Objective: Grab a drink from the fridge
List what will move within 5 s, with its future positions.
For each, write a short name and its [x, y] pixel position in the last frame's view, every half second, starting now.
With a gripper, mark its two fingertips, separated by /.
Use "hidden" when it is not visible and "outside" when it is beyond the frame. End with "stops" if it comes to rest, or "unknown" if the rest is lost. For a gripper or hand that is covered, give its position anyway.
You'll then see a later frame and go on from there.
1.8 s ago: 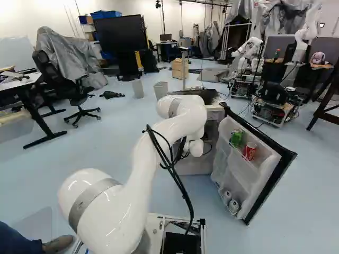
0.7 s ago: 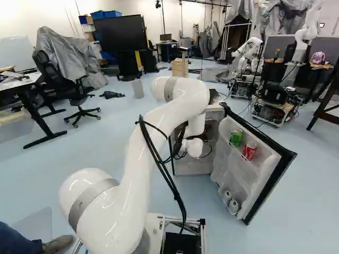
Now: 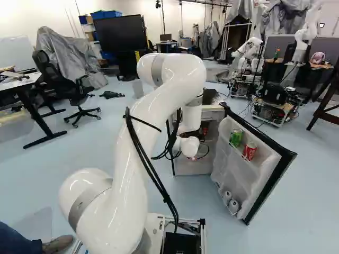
red soda can: hidden hidden [192, 135] [192, 133] [192, 130] [191, 125] [191, 120] [191, 114] [191, 109] [192, 105] [192, 103]
robot gripper: [191, 134]/[200, 134] [190, 134]/[199, 134] [188, 134]/[197, 135] [187, 132]/[197, 133] [187, 129]/[197, 130] [186, 125]/[197, 126] [185, 120]/[197, 121] [185, 114]/[197, 114] [186, 109]/[197, 110] [186, 105]/[197, 105] [187, 102]/[198, 103]

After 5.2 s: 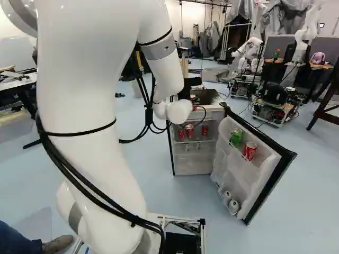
robot gripper: [187, 102]/[198, 102] [187, 100]/[197, 101] [187, 99]/[197, 99] [186, 98]/[198, 99] [181, 99]/[204, 99] [178, 100]/[207, 100] [183, 102]/[212, 102] [192, 104]/[221, 105] [203, 105]/[232, 107] [214, 107]/[244, 111] [226, 108]/[255, 115]

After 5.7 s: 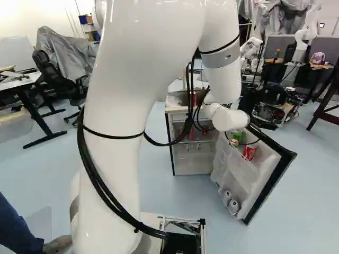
robot gripper: [242, 111]/[271, 121] [251, 110]/[279, 121] [259, 110]/[287, 122] [257, 113]/[284, 126] [253, 115]/[281, 129] [250, 117]/[278, 131] [249, 117]/[277, 131] [248, 117]/[276, 132] [249, 120]/[276, 134] [248, 122]/[276, 137] [247, 123]/[276, 140]

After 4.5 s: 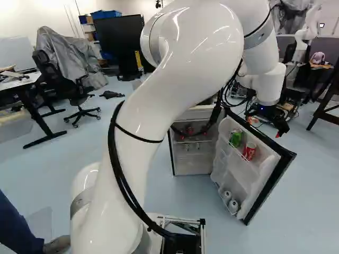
black mini fridge door with white shelves: [249, 165] [244, 166] [239, 167] [232, 168] [223, 167] [216, 167] [211, 165] [208, 162] [206, 160] [204, 158] [203, 157]
robot gripper: [248, 122]/[276, 137] [247, 123]/[276, 140] [244, 125]/[274, 143] [239, 128]/[270, 147] [232, 131]/[263, 151] [224, 134]/[256, 155] [217, 135]/[247, 157] [211, 136]/[238, 157] [203, 136]/[228, 156] [195, 136]/[219, 153] [194, 135]/[218, 152]

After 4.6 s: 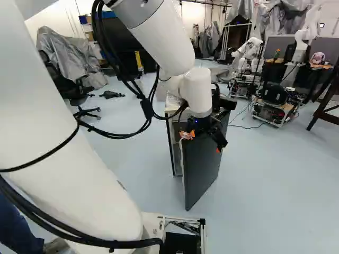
robot gripper: [193, 135]/[217, 152] [194, 135]/[218, 152] [202, 135]/[227, 152] [208, 137]/[234, 153] [211, 140]/[240, 152] [213, 141]/[242, 150] [213, 142]/[243, 146] [212, 141]/[242, 142] [208, 141]/[238, 141] [204, 140]/[234, 139] [202, 138]/[229, 137]

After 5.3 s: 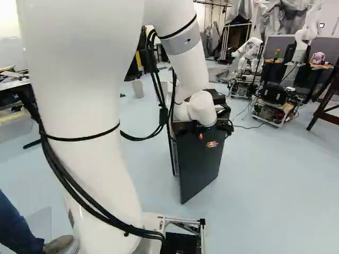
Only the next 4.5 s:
black mini fridge door with white shelves: [201, 153] [199, 151] [198, 149] [198, 148] [197, 147] [197, 145] [197, 144] stops
robot gripper: [201, 137]/[227, 135] [199, 134]/[224, 131] [195, 131]/[219, 128] [190, 131]/[214, 127] [184, 131]/[208, 126] [178, 129]/[201, 123] [175, 127]/[198, 121] [175, 126]/[197, 119] stops

